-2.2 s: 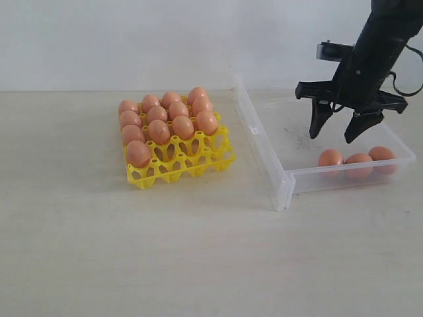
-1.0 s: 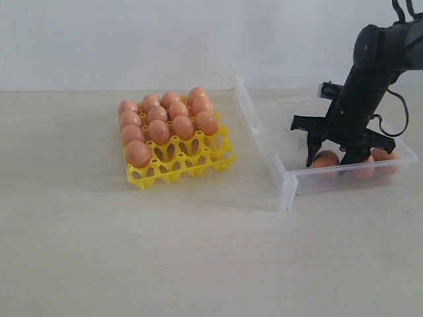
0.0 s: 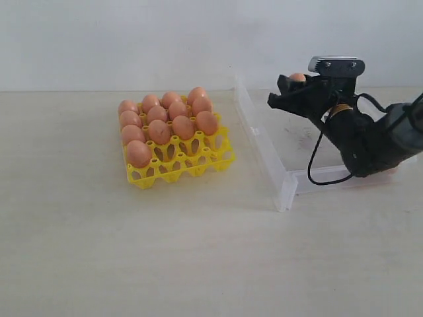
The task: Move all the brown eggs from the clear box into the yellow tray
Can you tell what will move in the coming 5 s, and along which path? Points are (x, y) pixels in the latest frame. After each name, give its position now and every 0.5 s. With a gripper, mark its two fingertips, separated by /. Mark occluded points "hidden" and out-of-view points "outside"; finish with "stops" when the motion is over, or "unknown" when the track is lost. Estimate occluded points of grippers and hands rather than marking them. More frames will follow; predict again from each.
brown egg: (297, 83) (205, 90) (163, 122) (165, 136) (167, 138) (165, 139) (163, 140) (165, 143) stops
robot's right gripper: (280, 81)/(300, 81) (190, 95)/(203, 85) (148, 124)/(160, 115) (150, 140)/(165, 131) (153, 140)/(168, 131) (149, 141)/(165, 133) (140, 147)/(163, 134) (169, 112)/(176, 109) (164, 150)/(164, 150) (221, 75)/(221, 75) (350, 131)/(350, 131)

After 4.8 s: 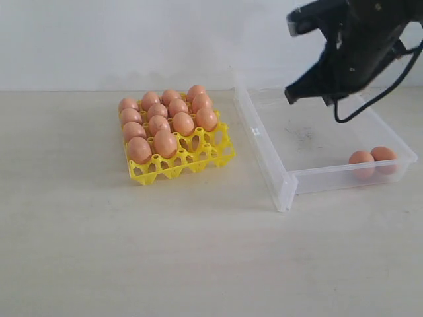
brown egg: (362, 164) (362, 164) (358, 164) (355, 162) (355, 159) (340, 136) (317, 90) (266, 92) (196, 125) (186, 131) (182, 135)
robot's right gripper: (329, 101)/(329, 101) (334, 157)/(360, 152) (337, 150)/(373, 152) (339, 156)/(372, 161) (341, 159)/(368, 163) (319, 129)/(342, 128) (302, 67)/(324, 68) (243, 88)/(257, 83) (188, 127)/(196, 115) (175, 131)/(183, 119) (172, 137)/(182, 125)

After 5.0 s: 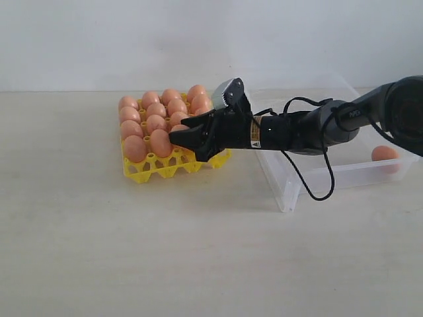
brown egg: (182, 135) (188, 132) stops
brown egg: (385, 160) (385, 160) (385, 160) (385, 160) (385, 160) (385, 160) (385, 160) (385, 160) (383, 157) (391, 157) (351, 123)
clear plastic box: (321, 137) (321, 137) (321, 137) (321, 137) (321, 137) (321, 137) (321, 137) (321, 137) (321, 137) (330, 137) (330, 137)
robot's right gripper: (172, 137)/(182, 125) (176, 131)/(189, 122) (170, 108)/(185, 95) (245, 94)/(245, 94) (290, 65)/(296, 64) outside (380, 38)/(380, 38) (367, 135)/(396, 131) (364, 153)/(395, 149) (375, 157)/(402, 155) (333, 119)/(356, 117)

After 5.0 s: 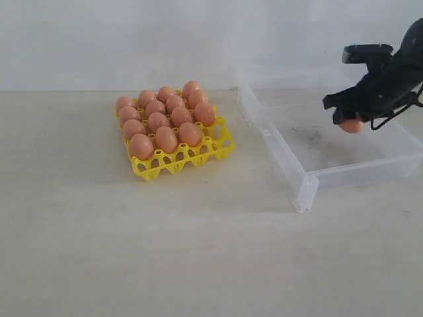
brown egg: (351, 123) (299, 106) (280, 106) (249, 109) (218, 112) (208, 112) (215, 114) (197, 122) (206, 117) (199, 121) (202, 126)
clear plastic box: (330, 137) (330, 137) (330, 137) (321, 139) (312, 140) (309, 141) (314, 140) (314, 140) (318, 139) stops
robot's right gripper: (333, 119)/(356, 117) (290, 105)/(303, 99) (270, 107)/(278, 101) (207, 114)/(214, 104) (201, 118)/(210, 108) (204, 116)/(214, 108) (208, 118)/(215, 111) (193, 125)/(201, 116) (202, 120)/(211, 112) (195, 130)/(205, 121) (198, 135)/(208, 126)

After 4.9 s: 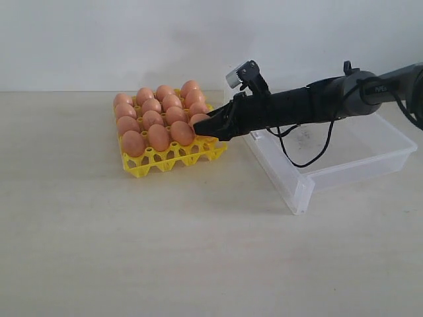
robot's right gripper: (198, 136)/(208, 126) (195, 138)/(211, 124) (214, 125)/(215, 125) (228, 125)/(228, 125) (314, 46)/(314, 46) outside outside outside outside outside outside

